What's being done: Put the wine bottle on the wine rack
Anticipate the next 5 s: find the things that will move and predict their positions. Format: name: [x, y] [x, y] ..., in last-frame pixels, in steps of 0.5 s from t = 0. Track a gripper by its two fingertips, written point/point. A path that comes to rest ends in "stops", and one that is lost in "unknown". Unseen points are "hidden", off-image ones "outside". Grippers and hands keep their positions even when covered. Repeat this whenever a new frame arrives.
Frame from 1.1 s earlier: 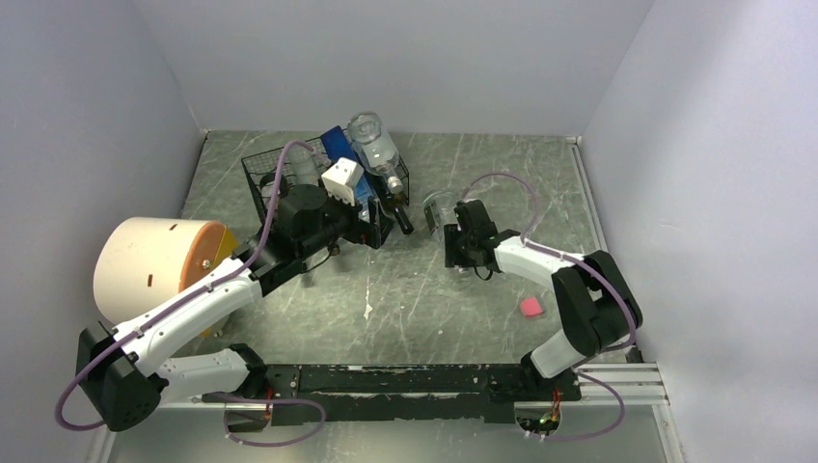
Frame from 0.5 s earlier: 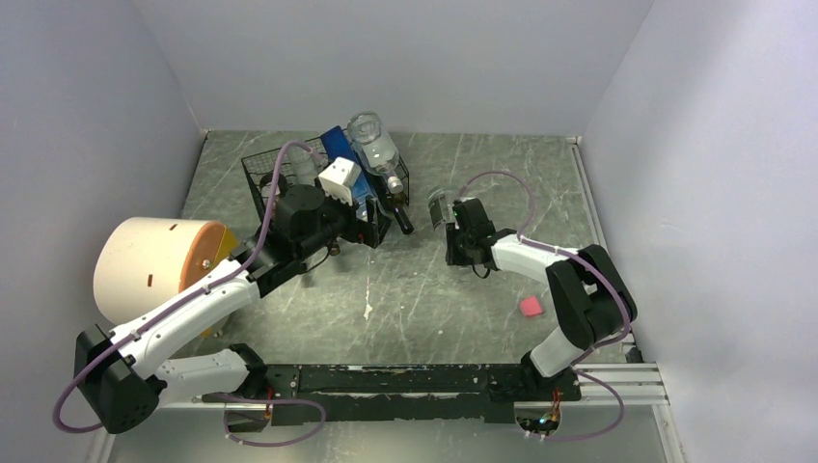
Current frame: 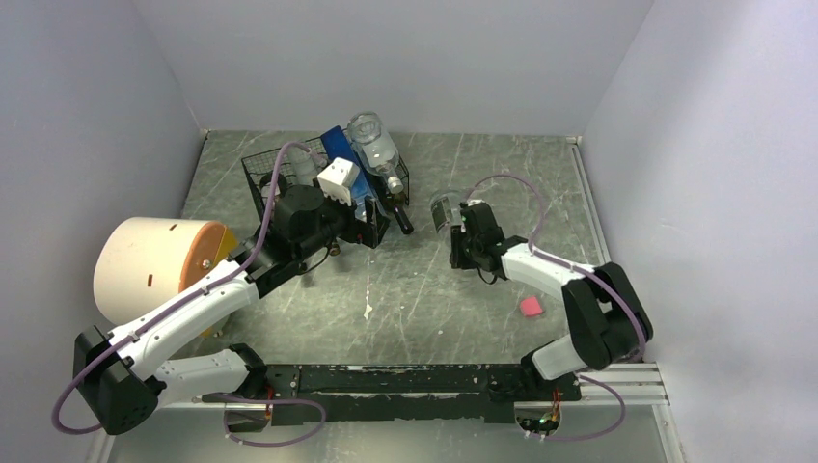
clear glass wine bottle: [450, 219] [456, 209] [416, 165] [325, 159] [278, 170] [266, 176] [267, 180] stops
robot's left gripper: [357, 205]/[390, 219] [350, 201]/[385, 215] [296, 161]/[339, 170] [226, 159]/[270, 160] [186, 170]/[230, 163] [187, 175]/[232, 166] [196, 175]/[244, 168] [190, 180]/[234, 165] [198, 187]/[241, 182] [241, 195]/[283, 200] [245, 193]/[289, 201]
robot's right gripper: [452, 259]/[463, 258] [456, 250]/[467, 250] [425, 216]/[437, 214] [323, 205]/[335, 202] [270, 214]/[282, 212] [268, 219]/[280, 218] [262, 210]/[281, 208] [254, 205]/[285, 201] [289, 185]/[329, 178] [413, 225]/[457, 223] [485, 204]/[533, 212]

